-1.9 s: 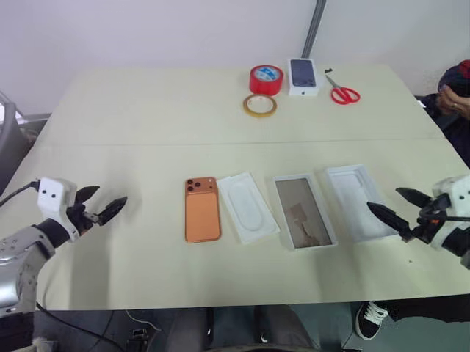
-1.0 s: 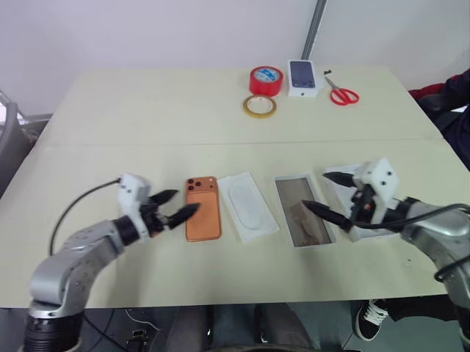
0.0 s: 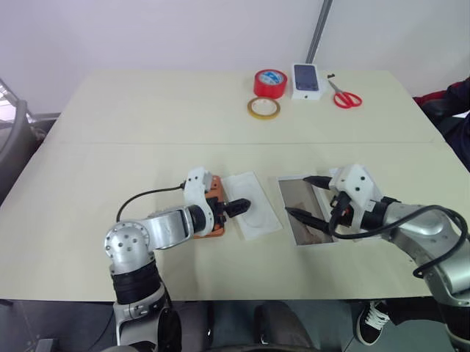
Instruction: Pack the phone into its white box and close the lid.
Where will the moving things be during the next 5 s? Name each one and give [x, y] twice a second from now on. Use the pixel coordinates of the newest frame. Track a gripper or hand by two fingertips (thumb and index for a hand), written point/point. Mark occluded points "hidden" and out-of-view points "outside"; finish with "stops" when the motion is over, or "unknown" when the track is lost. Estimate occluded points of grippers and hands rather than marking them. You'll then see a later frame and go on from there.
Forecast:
white molded tray insert: [252, 205] [251, 200] [239, 187] [226, 169] [249, 183] [259, 194] [260, 198] stops
white box base with brown interior: [305, 210] [305, 210] [300, 210] [274, 208] [262, 203] [260, 202] stops
left gripper: [250, 202]/[231, 206] [238, 201]/[236, 210] [224, 187]/[224, 195] [213, 171]/[210, 177] [234, 185]/[231, 192] [235, 197]/[230, 199] [221, 208]/[212, 200] [207, 218]/[195, 200] [209, 213]/[196, 197] [211, 213]/[198, 197] [208, 210]/[194, 194]
right gripper: [284, 208]/[302, 179] [291, 250]/[298, 214] [293, 248]/[294, 239] [266, 243]/[267, 235] [277, 232]/[280, 210] [277, 216]/[280, 197] [267, 199]/[268, 187] [257, 181]/[256, 177] [255, 183]/[253, 179] [256, 189]/[255, 185] [252, 182]/[250, 179]
human hand: outside outside outside outside [420, 100]/[409, 95] [436, 117]/[422, 110] [439, 121]/[428, 112] [443, 125]/[433, 114] [444, 128]/[436, 120] [445, 129]/[437, 121] [449, 136]/[438, 125]

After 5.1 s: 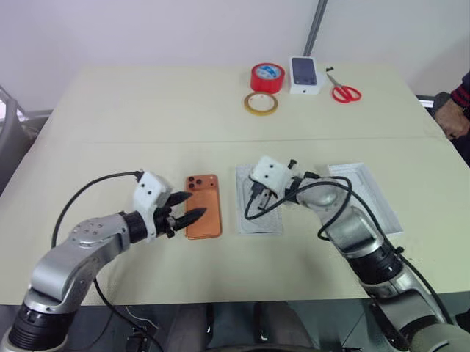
left gripper: [207, 209]/[193, 194] [208, 219]/[194, 198] [210, 229]/[194, 202] [202, 219]/[183, 196] [190, 210]/[167, 203] [205, 209]/[183, 209] [213, 199]/[193, 207] [215, 194]/[194, 205] [204, 197]/[194, 207] [194, 196]/[186, 204] [196, 197]/[185, 204]
right gripper: [250, 180]/[249, 177] [254, 194]/[253, 191] [258, 208]/[257, 205] [249, 199]/[248, 196] [223, 198]/[223, 195] [220, 204]/[220, 200] [224, 203]/[224, 199] [220, 204]/[220, 200] [220, 204]/[220, 200] [222, 201]/[222, 197] [222, 205]/[222, 201]

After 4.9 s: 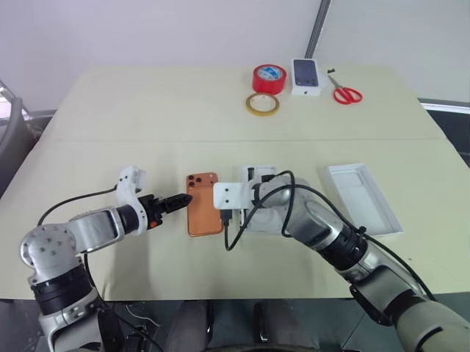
orange phone: [204, 204] [208, 204] [206, 203] [204, 202] [228, 197] [253, 191] [263, 198] [268, 201] [269, 202] [296, 210] [320, 220]
white molded tray insert: [264, 199] [265, 199] [264, 199] [263, 199] [264, 200] [264, 200] [267, 201] [269, 202] [269, 202] [296, 211] [321, 221]
white box base with brown interior: [264, 199] [265, 200] [264, 200] [263, 200] [264, 201] [264, 202] [267, 202] [269, 203] [269, 203] [295, 212] [321, 221]
white box lid with orange phone picture: [363, 200] [366, 202] [365, 202] [364, 202] [365, 202] [366, 203] [367, 204] [369, 205] [370, 206] [377, 210] [377, 210]
left gripper: [192, 197]/[183, 203] [211, 197]/[195, 205] [207, 198]/[198, 205] [205, 199]/[201, 205] [227, 192]/[222, 199] [248, 186]/[243, 192] [263, 188]/[250, 196] [243, 185]/[233, 193] [243, 200]/[240, 204] [274, 209]/[272, 212] [297, 221]/[295, 222]
right gripper: [222, 205]/[222, 201] [224, 205]/[224, 202] [222, 205]/[222, 202] [221, 205]/[221, 202] [256, 195]/[256, 192] [290, 184]/[290, 182] [296, 189]/[296, 187] [298, 189]/[299, 187] [297, 202]/[298, 199] [317, 215]/[317, 212] [342, 224]/[342, 221]

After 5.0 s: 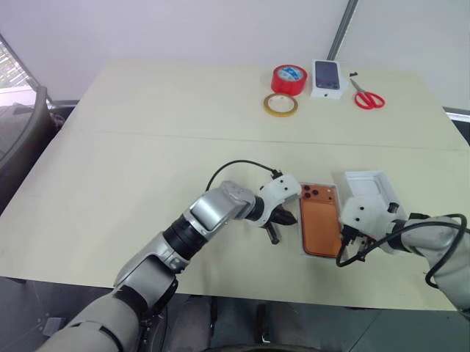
orange phone: [320, 220] [316, 218] [316, 218] [314, 216] [313, 216] [313, 216] [312, 215] hidden hidden hidden hidden
white box lid with orange phone picture: [377, 210] [375, 205] [375, 206] [373, 182] [278, 187] [286, 203] [305, 214] [311, 215] [318, 214] [322, 215] [322, 215]
left gripper: [297, 221]/[295, 222] [279, 208]/[277, 210] [270, 213]/[269, 216] [265, 202]/[263, 204] [238, 178]/[237, 181] [275, 191]/[273, 194] [299, 207]/[297, 210] [287, 214]/[286, 217] [291, 216]/[290, 218] [295, 214]/[294, 217] [292, 191]/[291, 194]
right gripper: [342, 224]/[342, 221] [346, 216]/[347, 214] [342, 206]/[349, 211] [352, 183]/[355, 187] [265, 185]/[270, 190] [295, 177]/[300, 183] [330, 190]/[334, 193] [333, 209]/[335, 207] [336, 213]/[337, 210] [340, 216]/[341, 213] [352, 212]/[353, 209]

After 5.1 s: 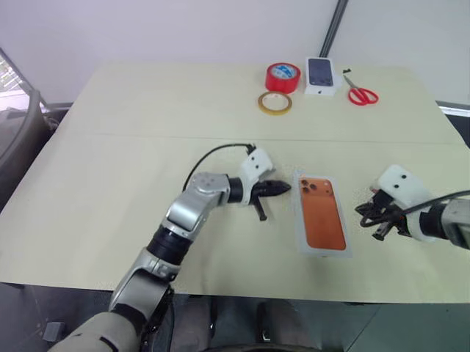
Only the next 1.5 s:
left gripper: [292, 186]/[290, 188] [295, 189]/[293, 193] [231, 178]/[229, 181] [163, 171]/[162, 174]
right gripper: [355, 210]/[355, 208] [331, 222]/[332, 220] [341, 197]/[343, 195] [357, 179]/[358, 177]

